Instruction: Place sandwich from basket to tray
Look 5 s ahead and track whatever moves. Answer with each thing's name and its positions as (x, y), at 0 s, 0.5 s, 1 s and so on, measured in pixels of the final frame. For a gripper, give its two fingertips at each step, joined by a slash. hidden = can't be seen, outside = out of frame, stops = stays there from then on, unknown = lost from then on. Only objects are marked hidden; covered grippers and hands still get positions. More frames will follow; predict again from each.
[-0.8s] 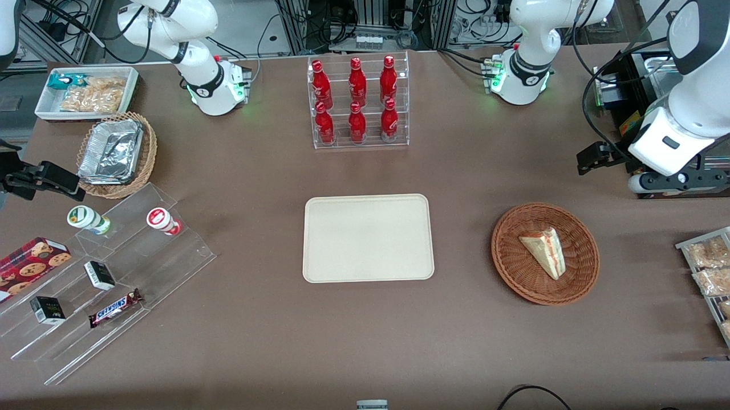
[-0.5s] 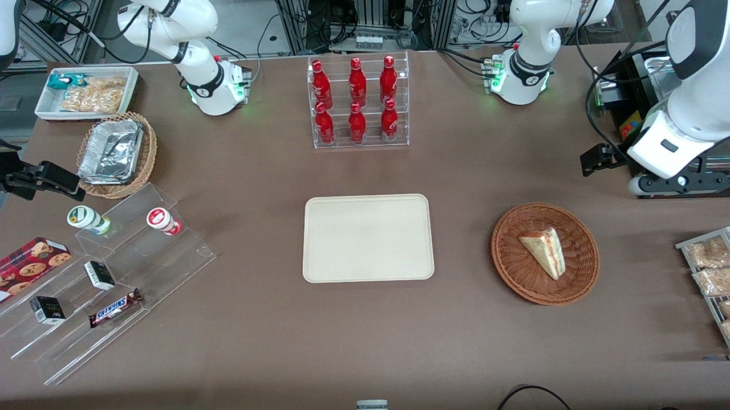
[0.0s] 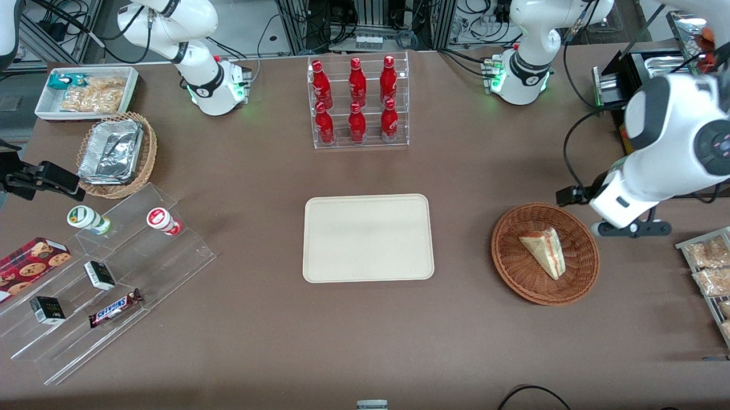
triangular sandwich: (545, 252) (545, 252) (545, 252) (545, 252) (543, 252) (489, 248) (434, 243) (389, 240) (376, 239) (368, 238) (366, 239)
right gripper: (608, 230)/(634, 230) (571, 245)/(596, 245) (566, 249)/(588, 246) (561, 253)/(580, 246) (554, 257)/(569, 247) (494, 253)/(508, 246) (433, 248)/(447, 245) (383, 244)/(397, 244) (370, 242)/(384, 242) (360, 240)/(378, 240) (376, 240)/(399, 238)

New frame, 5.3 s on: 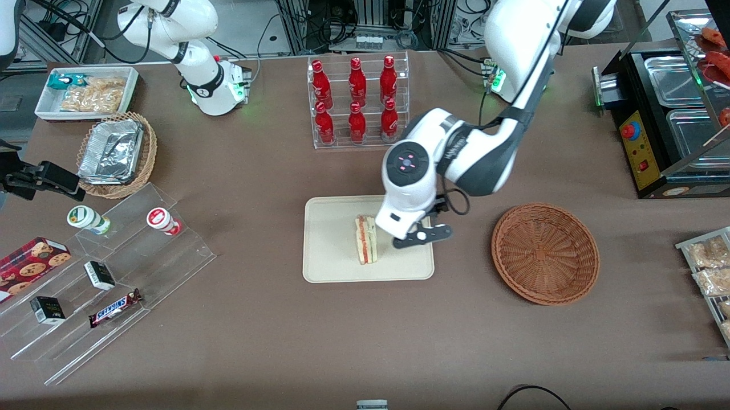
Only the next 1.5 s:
right gripper: (406, 239)/(429, 233) (486, 222)/(511, 219) (567, 205)/(592, 204) (644, 189)/(672, 189)

